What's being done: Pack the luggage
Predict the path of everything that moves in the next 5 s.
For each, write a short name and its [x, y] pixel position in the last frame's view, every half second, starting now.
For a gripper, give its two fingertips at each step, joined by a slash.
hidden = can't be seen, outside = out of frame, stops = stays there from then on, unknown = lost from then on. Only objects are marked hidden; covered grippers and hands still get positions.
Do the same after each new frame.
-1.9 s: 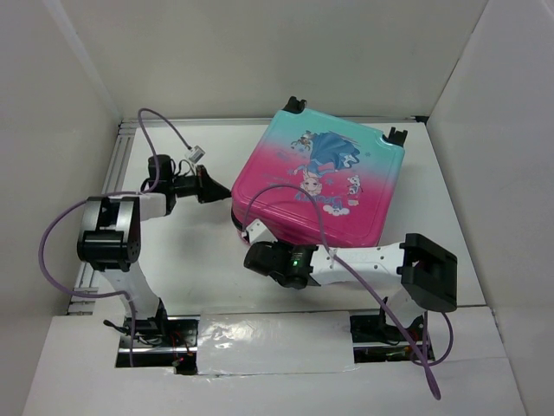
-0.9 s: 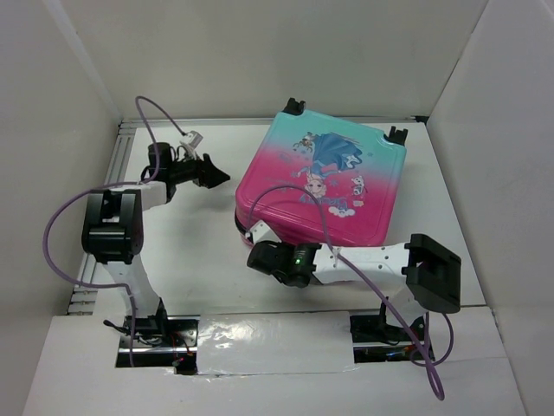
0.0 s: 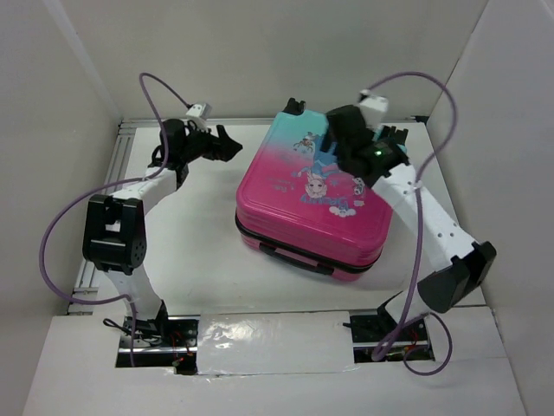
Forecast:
pink and teal suitcase: [319, 192] [318, 192] [317, 190] [320, 178] [314, 189] [313, 191] [313, 191] [313, 190] [312, 185] [309, 176] [305, 172]
robot's left gripper: [222, 141]/[240, 145] [228, 151]/[247, 156] [234, 167]/[253, 176] [247, 189]/[264, 205] [257, 228]/[269, 250] [186, 124]/[215, 131] [187, 131]/[209, 128] [221, 150]/[241, 150] [223, 164]/[245, 170] [229, 191]/[249, 202] [235, 223]/[249, 237]
robot's right gripper: [333, 141]/[365, 151] [431, 168]/[454, 192] [408, 188]/[429, 203] [372, 129]/[394, 139] [320, 107]/[344, 110] [330, 72]/[364, 72] [381, 167]/[408, 183] [405, 185]/[429, 209] [395, 199]/[420, 216] [380, 148]/[404, 160] [366, 121]/[390, 133]

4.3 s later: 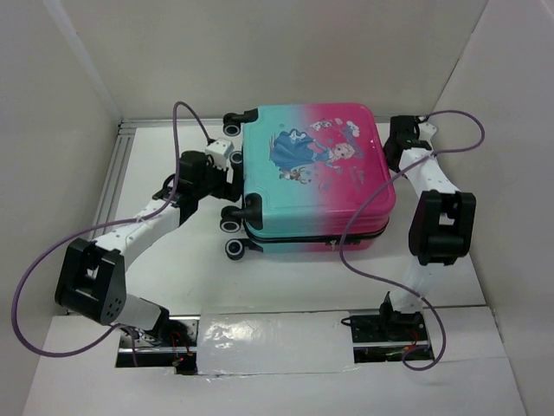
pink and teal suitcase: [312, 179] [305, 172] [305, 172] [306, 170] [307, 168] [309, 168] [310, 167] stops
robot's left gripper: [226, 179]/[247, 188] [233, 216]/[248, 229] [237, 230]/[250, 245] [246, 232]/[259, 246] [242, 227]/[260, 239] [253, 226]/[267, 240] [270, 236]/[272, 240] [270, 225]/[279, 240] [278, 227]/[282, 232] [281, 228]/[282, 230] [281, 231]/[282, 233]
robot's right gripper: [387, 164]/[411, 178] [371, 127]/[396, 139] [349, 111]/[376, 118] [327, 136]/[354, 136] [319, 146]/[345, 140] [315, 151]/[341, 144] [316, 151]/[343, 146] [316, 152]/[343, 147] [316, 152]/[343, 147] [314, 155]/[340, 150] [308, 163]/[333, 157]

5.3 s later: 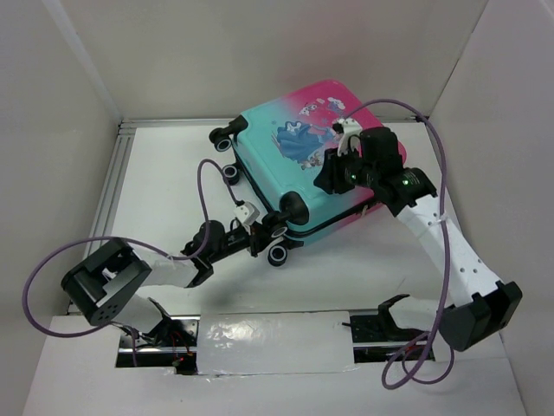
robot's left gripper: [278, 232]/[279, 234] [278, 234]/[279, 235] [281, 237]/[282, 239] [283, 239]/[285, 241] [285, 241]/[286, 242] [293, 238]/[294, 239] [328, 255]/[328, 255] [280, 227]/[295, 242] [270, 234]/[281, 246] [283, 228]/[294, 239] [289, 222]/[295, 227]
robot's right gripper: [314, 181]/[320, 179] [302, 223]/[302, 223] [293, 231]/[293, 231] [283, 237]/[283, 237] [270, 233]/[270, 233] [266, 222]/[266, 222] [263, 179]/[264, 179] [307, 135]/[336, 134] [374, 137]/[402, 149] [371, 146]/[395, 159] [371, 145]/[395, 159]

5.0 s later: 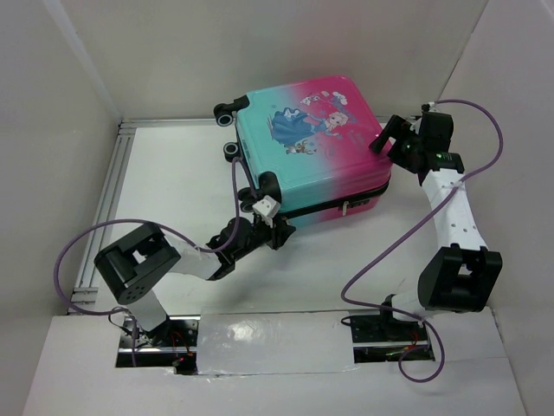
robot's left gripper: [289, 222]/[295, 227] [293, 223]/[293, 223] [294, 219]/[304, 228] [289, 220]/[300, 226] [277, 225]/[289, 228] [276, 226]/[287, 230] [278, 239]/[287, 244] [282, 235]/[290, 243] [285, 222]/[294, 231] [286, 221]/[288, 222] [286, 220]/[286, 220]

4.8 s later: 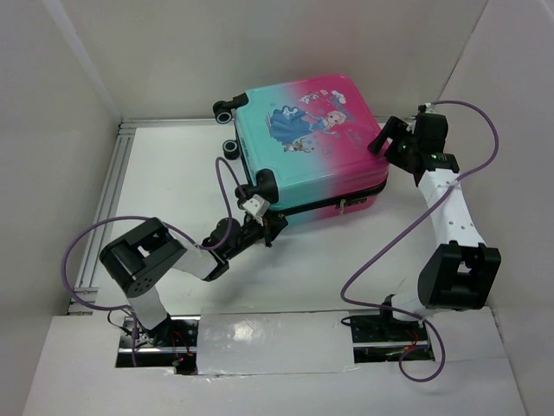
robot's left gripper: [286, 220]/[286, 220] [302, 207]/[302, 207] [286, 220]/[297, 229] [278, 218]/[298, 229] [273, 219]/[289, 219] [269, 215]/[282, 214] [277, 218]/[278, 218] [268, 221]/[269, 221] [291, 220]/[291, 220] [290, 214]/[303, 222] [266, 211]/[283, 218]

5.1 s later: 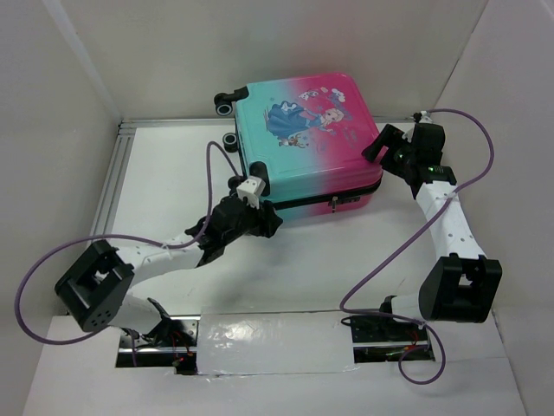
pink and teal suitcase: [305, 148] [305, 148] [305, 148] [305, 148] [306, 148] [311, 146] [319, 142] stops
robot's left gripper: [266, 214]/[282, 220] [268, 214]/[283, 218] [276, 214]/[285, 216] [279, 214]/[279, 214] [288, 216]/[288, 216] [313, 212]/[313, 212] [309, 212]/[309, 212] [290, 208]/[292, 209] [300, 212]/[314, 221] [312, 203]/[327, 205] [307, 204]/[321, 205]
robot's right gripper: [364, 152]/[385, 163] [364, 152]/[385, 163] [364, 152]/[385, 163] [364, 152]/[385, 163] [365, 152]/[386, 163] [366, 151]/[387, 163] [365, 152]/[386, 164] [389, 147]/[414, 163] [399, 130]/[422, 146] [393, 126]/[413, 143] [393, 125]/[412, 142]

